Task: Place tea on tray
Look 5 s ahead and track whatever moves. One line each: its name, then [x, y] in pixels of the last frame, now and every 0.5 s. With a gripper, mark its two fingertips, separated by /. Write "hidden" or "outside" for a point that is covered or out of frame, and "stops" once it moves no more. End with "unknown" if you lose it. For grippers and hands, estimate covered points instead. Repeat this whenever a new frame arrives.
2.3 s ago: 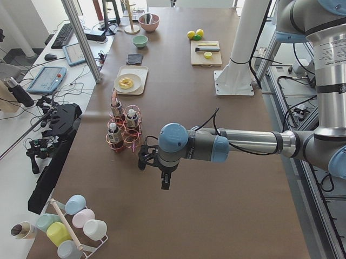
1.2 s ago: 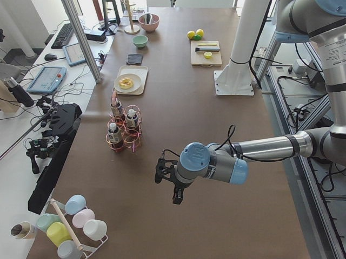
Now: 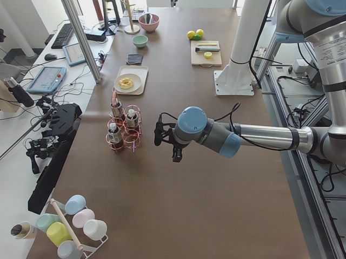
tea bottle with white cap: [133, 124] [133, 124] [133, 124] [133, 124] [133, 124] [133, 124] [133, 124] [133, 123] [132, 122] [132, 121] [128, 114]
robot's left gripper: [174, 158]/[176, 139] [165, 135]/[166, 118] [151, 124]/[153, 109] [139, 118]/[141, 104] [134, 119]/[137, 108] [130, 118]/[133, 107] [129, 117]/[132, 107] [130, 118]/[132, 109] [132, 117]/[134, 111] [131, 115]/[132, 111] [127, 107]/[128, 102]

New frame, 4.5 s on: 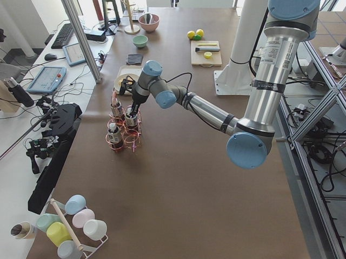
tea bottle with white cap: [132, 121] [128, 115] [136, 106] [149, 95] [157, 80] [162, 71] [165, 65] [167, 66] [168, 69] [169, 71] [169, 72]
robot's left gripper: [131, 115]/[133, 111] [127, 108]/[128, 103] [128, 101]/[129, 96] [147, 88]/[148, 83] [155, 69]/[156, 65] [165, 59]/[166, 55] [166, 54]/[167, 51] [167, 58]/[168, 55] [168, 60]/[169, 57] stops

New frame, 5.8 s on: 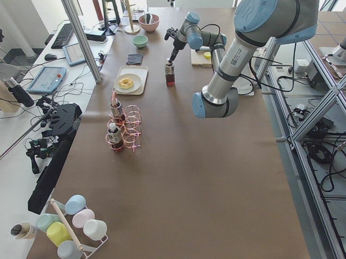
robot's left gripper: [169, 63]/[171, 60] [170, 60]/[172, 54] [162, 65]/[165, 59] [153, 80]/[158, 72] [149, 89]/[154, 80] [145, 101]/[152, 91] [142, 110]/[151, 100] [143, 112]/[151, 102] [143, 113]/[151, 102] stops
robot's right gripper: [171, 8]/[168, 4] [166, 6]/[163, 3] [164, 10]/[161, 7] [167, 23]/[166, 21] [170, 35]/[169, 32] [175, 45]/[174, 40] [174, 56]/[174, 49] [173, 62]/[173, 54] [169, 65]/[170, 59] stops

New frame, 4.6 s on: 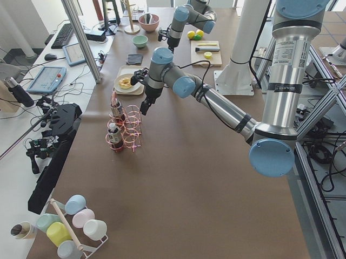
tea bottle with white cap: hidden hidden hidden [153, 57] [145, 57] [135, 58] [132, 60] stops
robot's left gripper: [144, 115]/[152, 104] [144, 115]/[152, 105] [145, 117]/[153, 106] [149, 122]/[156, 110] [155, 129]/[162, 115] [157, 129]/[163, 114] [157, 130]/[163, 114] [157, 130]/[163, 115] [157, 131]/[163, 116] [158, 131]/[162, 115] [155, 132]/[159, 116]
robot's right gripper: [168, 64]/[168, 59] [169, 65]/[169, 60] [166, 61]/[166, 58] [155, 49]/[155, 47] [135, 45]/[136, 42] [127, 47]/[128, 45] [128, 50]/[128, 48] [129, 52]/[129, 50] [128, 50]/[130, 44] [138, 32]/[140, 26] [153, 15]/[153, 9]

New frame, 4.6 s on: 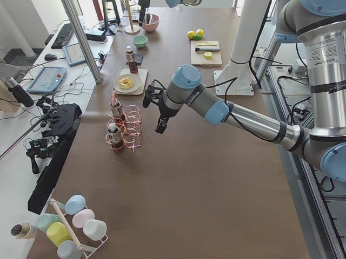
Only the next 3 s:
robot's left gripper: [158, 131]/[162, 115] [154, 131]/[158, 115] [148, 143]/[154, 126] [155, 163]/[160, 145] [157, 174]/[161, 155] [158, 177]/[162, 157] [158, 177]/[162, 157]
robot's right gripper: [141, 28]/[142, 23] [155, 12]/[154, 7] [165, 4]/outside [173, 4]/outside [175, 3]/outside stops

